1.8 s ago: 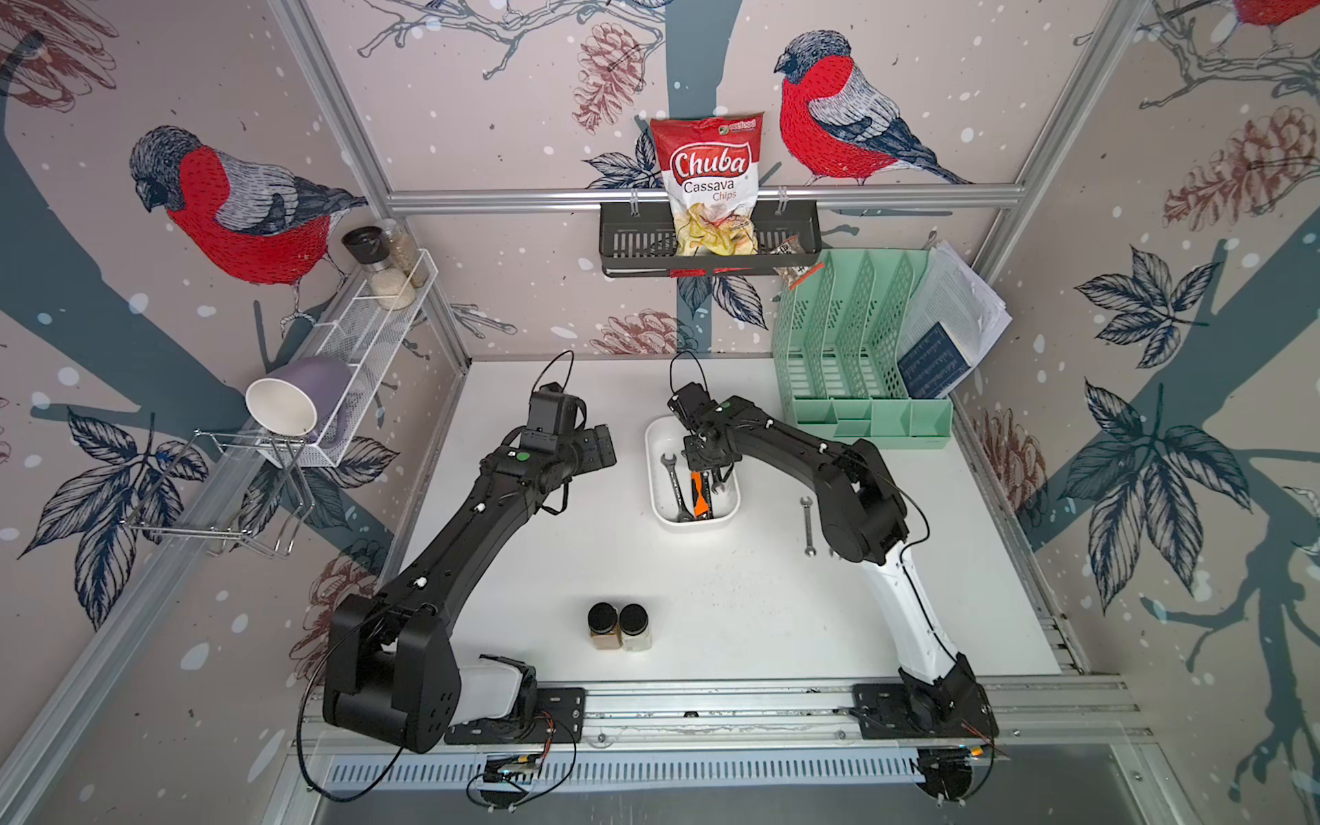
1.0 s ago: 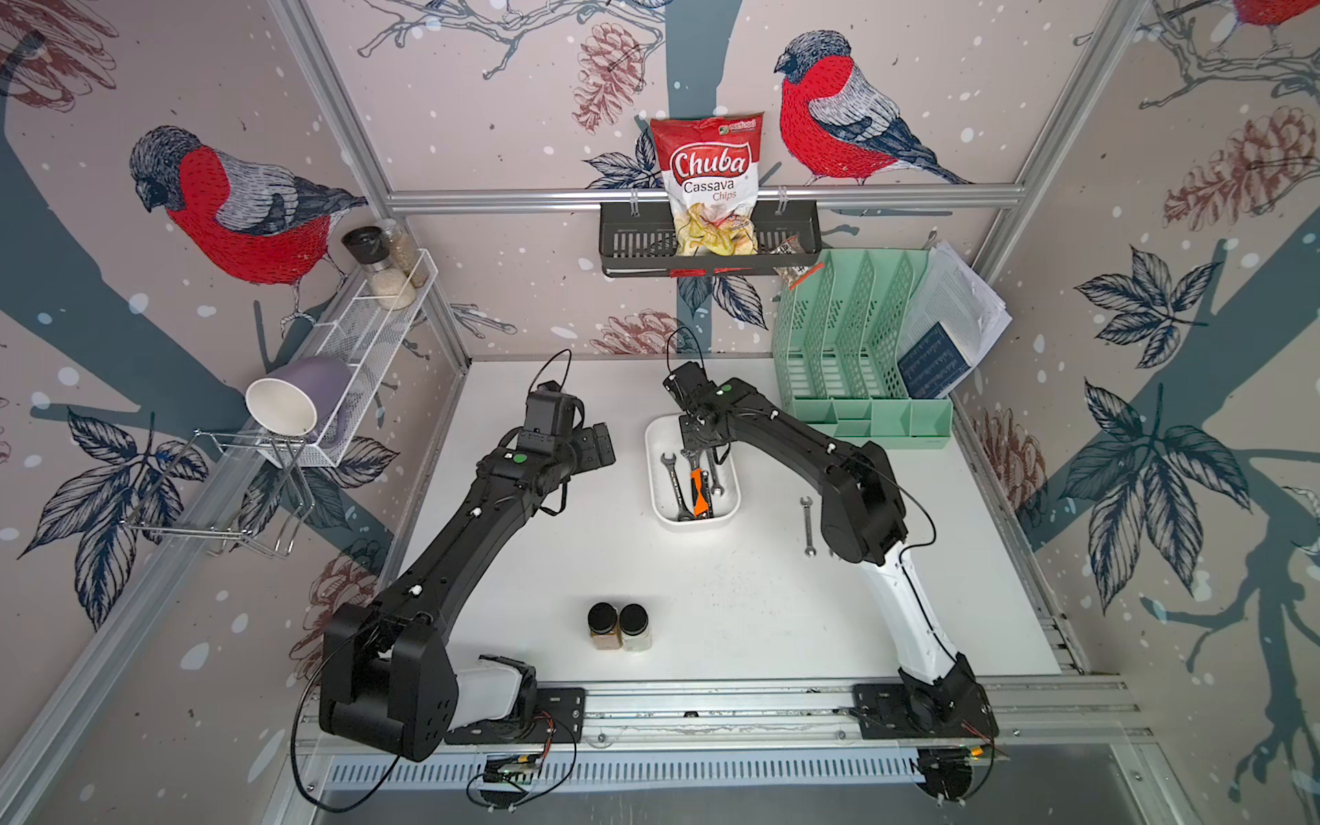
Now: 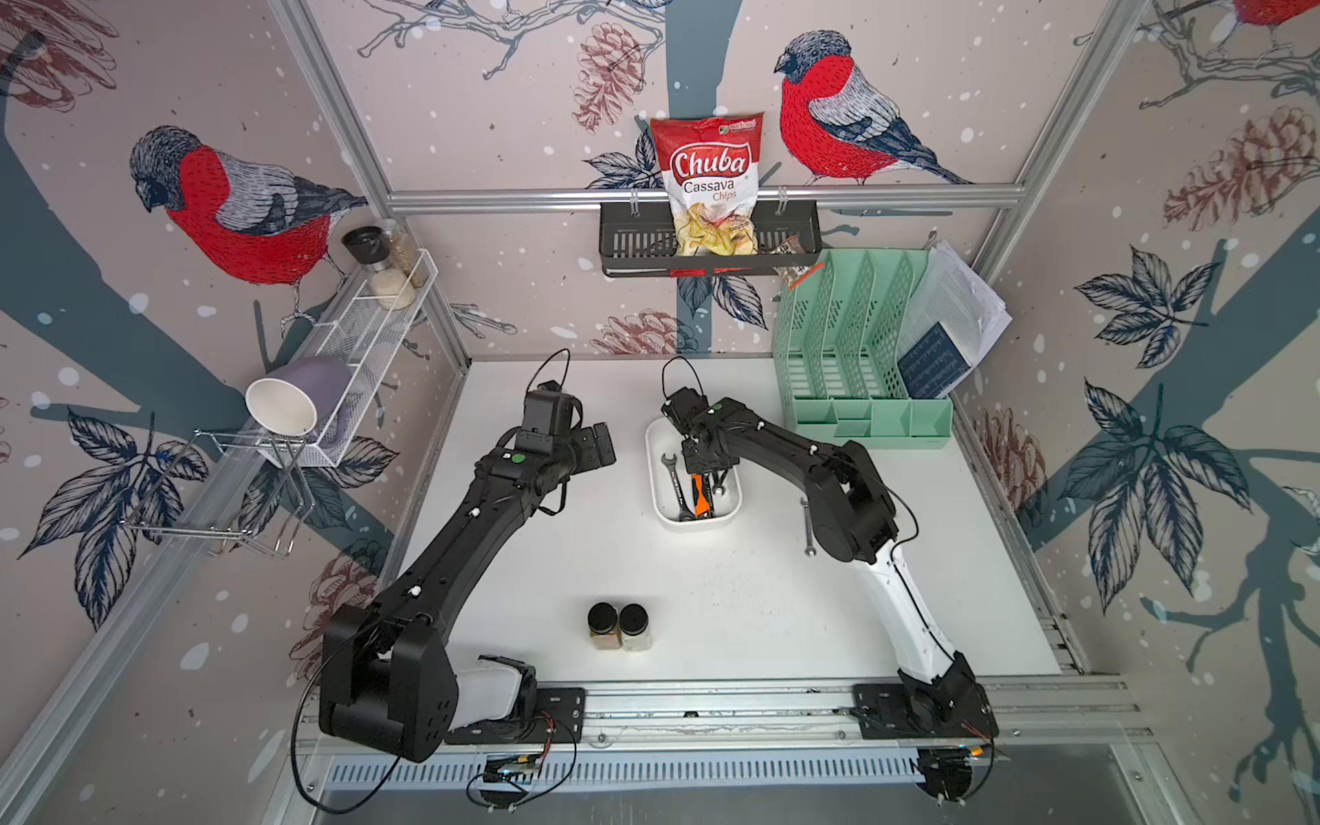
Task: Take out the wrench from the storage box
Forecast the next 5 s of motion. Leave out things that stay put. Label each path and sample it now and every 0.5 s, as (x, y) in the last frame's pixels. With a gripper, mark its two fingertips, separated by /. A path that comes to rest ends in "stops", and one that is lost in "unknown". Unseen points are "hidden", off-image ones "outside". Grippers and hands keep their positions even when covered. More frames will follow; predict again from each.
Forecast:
silver open-end wrench: (714, 464) (712, 460) (726, 465) (740, 469) (774, 523) (778, 535) (776, 528) (782, 530) stops
robot's right gripper: (705, 463)/(718, 461) (708, 458)/(712, 458) (705, 446)/(709, 445) (721, 441)/(725, 440) (776, 521)/(780, 521) (775, 529)/(779, 529) (769, 517)/(772, 518) (777, 521)/(786, 522) (781, 509)/(795, 510) (732, 453)/(745, 453) (682, 456)/(696, 454)

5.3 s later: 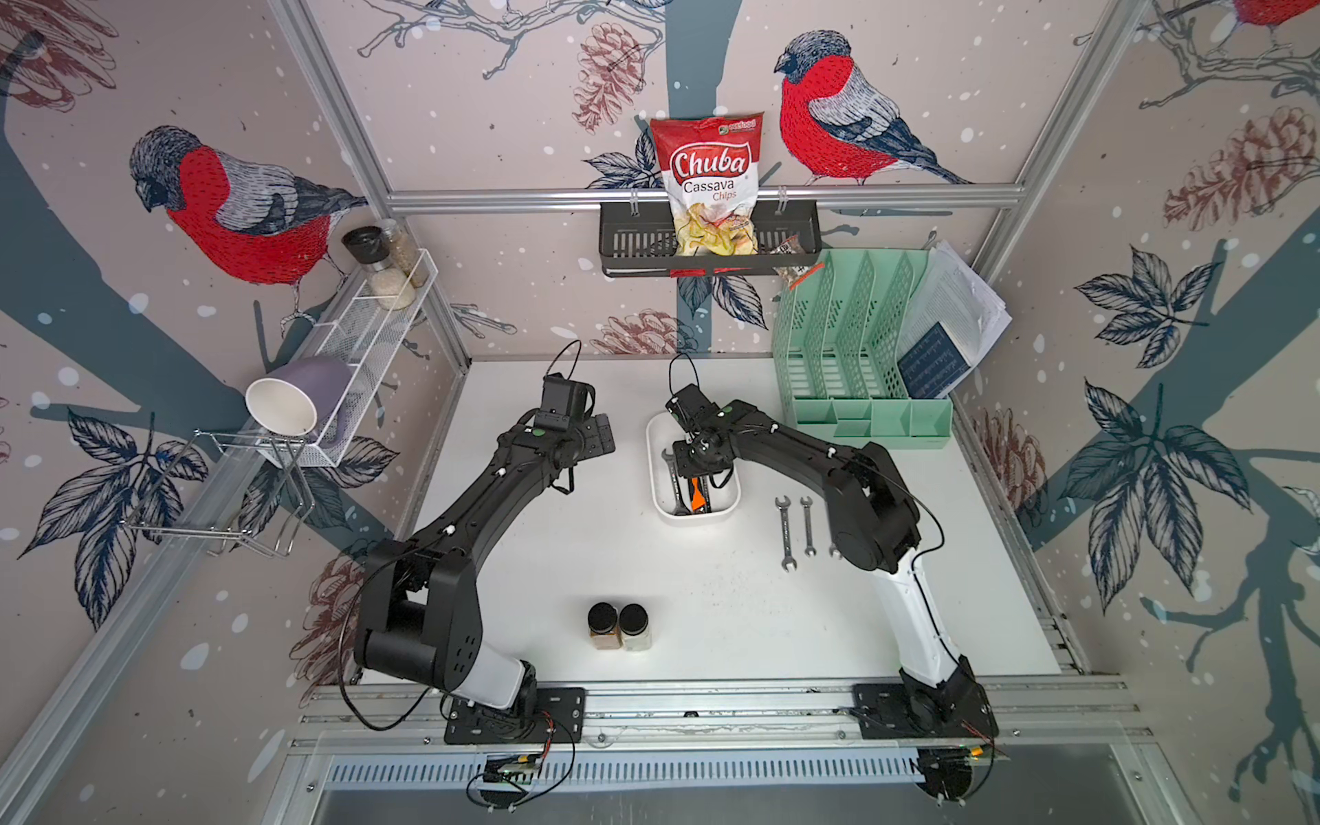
orange-handled adjustable wrench: (693, 472) (693, 472) (693, 472) (693, 470) (692, 467) (688, 445) (720, 467) (768, 519) (763, 534) stops
robot's right gripper: (684, 469)/(698, 467) (683, 477)/(699, 474) (683, 477)/(697, 475) (679, 474)/(695, 471) (680, 468)/(692, 466) (677, 442)/(689, 440) (703, 446)/(717, 443) (766, 509)/(780, 509) (755, 528)/(768, 528) (751, 532)/(764, 532) (750, 512)/(770, 514)

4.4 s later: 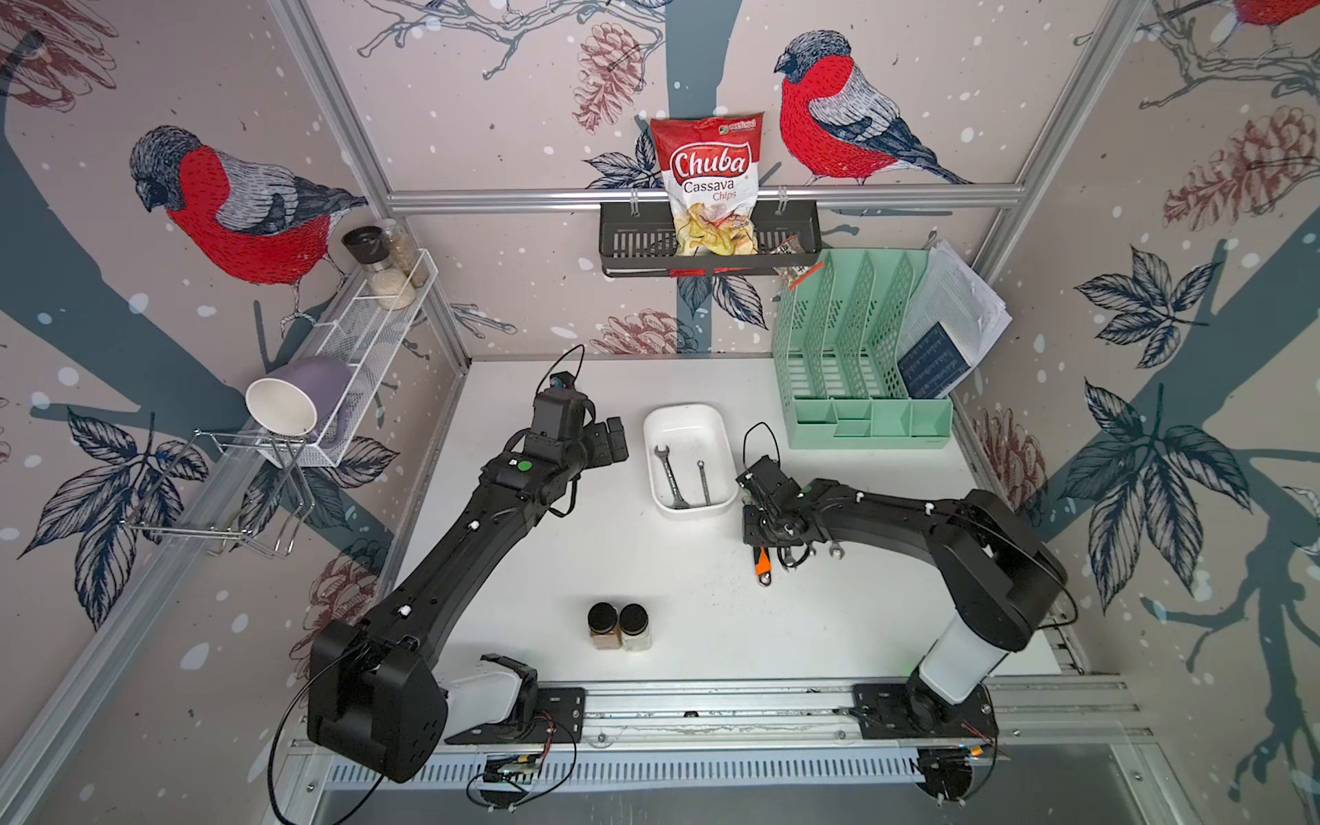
robot's right gripper: (751, 531)/(764, 532) (750, 517)/(769, 518) (735, 474)/(753, 474) (697, 473)/(712, 471) (698, 480)/(711, 477) (700, 474)/(706, 473) (694, 456)/(699, 455) stops

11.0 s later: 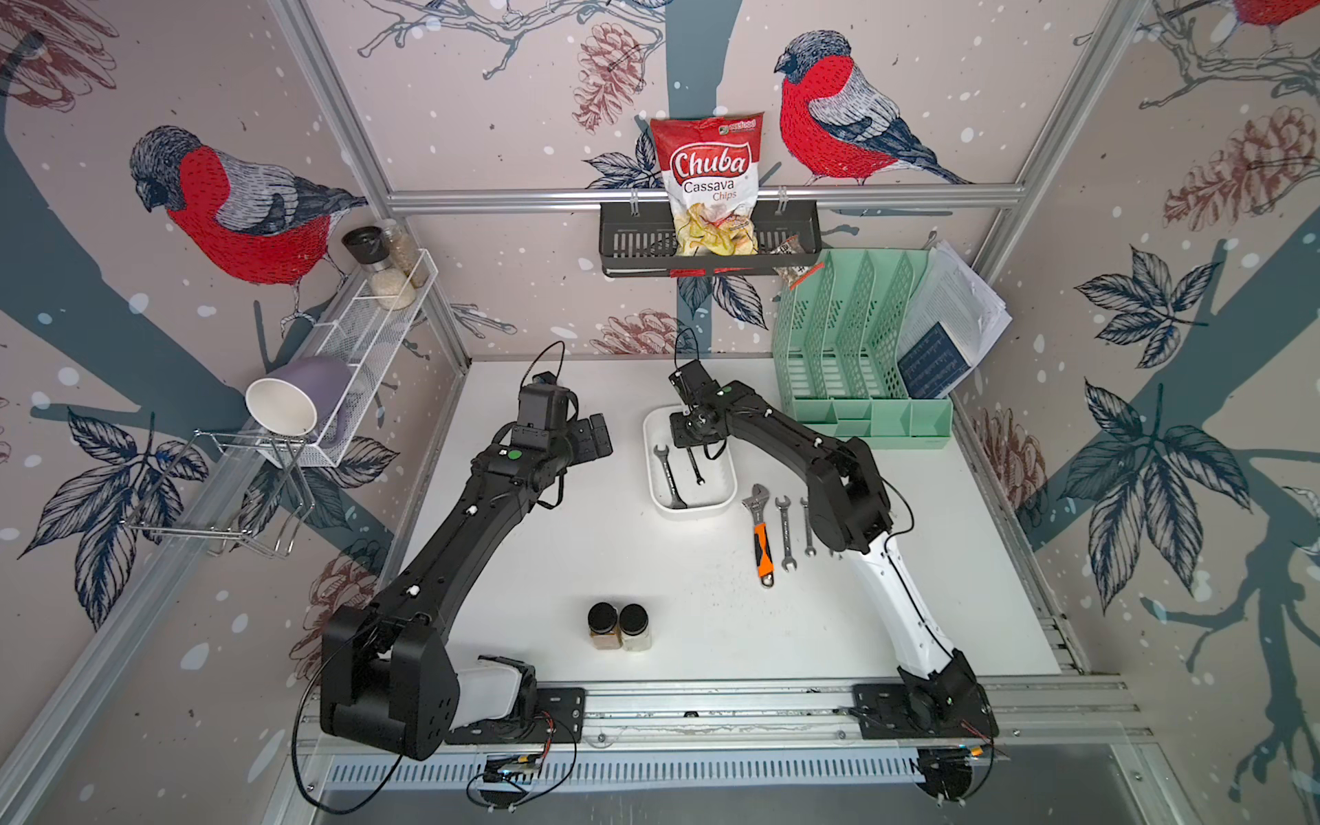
robot's left gripper: (557, 442)/(605, 429) (557, 442)/(605, 430) (557, 442)/(605, 430) (557, 442)/(605, 430) (565, 446)/(610, 435) (613, 466)/(638, 456) (630, 474)/(646, 467) (640, 479)/(647, 476) stops
robot's right gripper: (676, 437)/(693, 434) (681, 446)/(695, 445) (677, 445)/(688, 444) (670, 450)/(682, 450) (667, 457)/(682, 455) (678, 469)/(690, 466) (680, 469)/(687, 468) (680, 463)/(684, 462) (678, 461)/(681, 461) (672, 462)/(676, 461) (665, 467)/(672, 467)

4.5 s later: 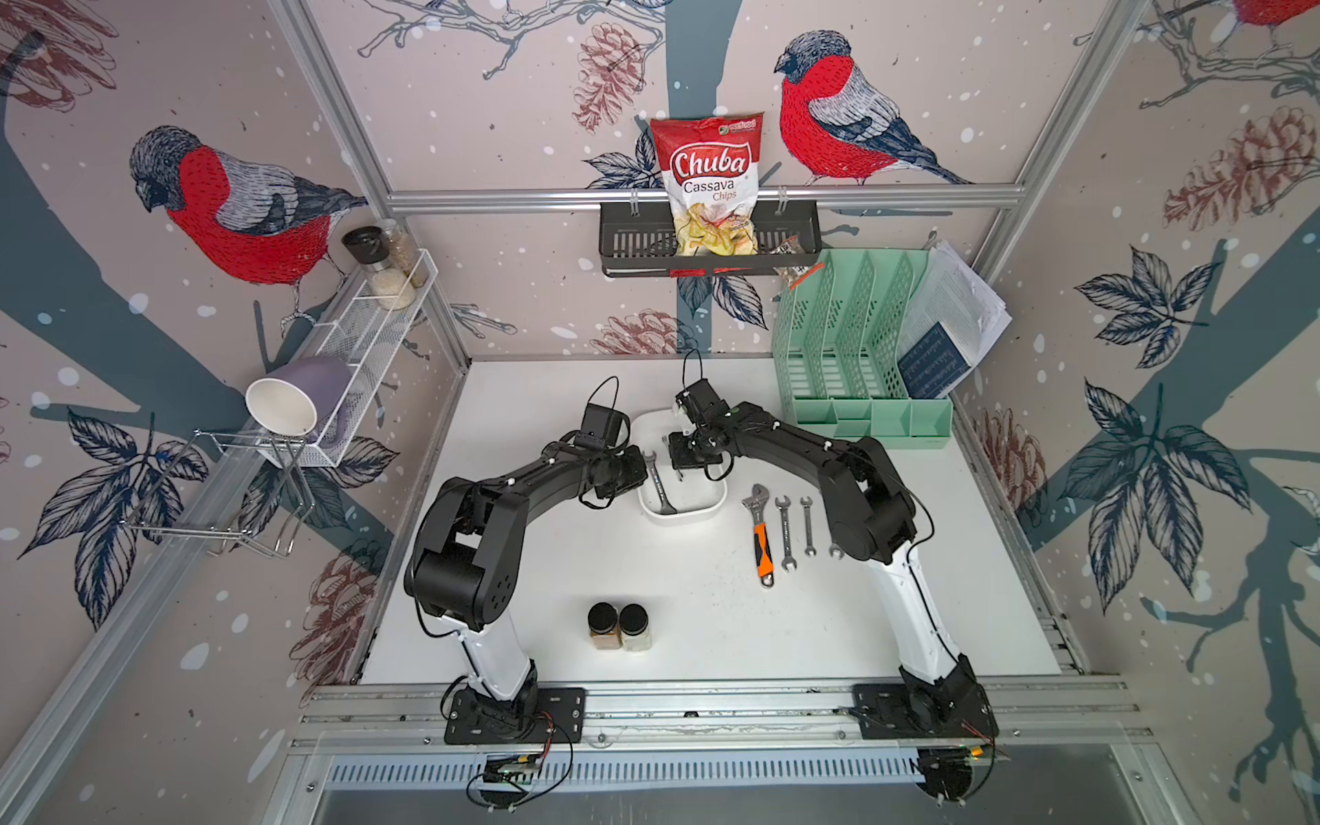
robot's right gripper: (671, 462)/(675, 462) (664, 467)/(672, 467) (663, 469)/(674, 467) (666, 462)/(672, 461) (670, 455)/(676, 454) (671, 452)/(677, 451) (666, 462)/(679, 460) (669, 461)/(675, 459) (668, 454)/(674, 453) (669, 451)/(672, 450) (670, 431)/(673, 431)

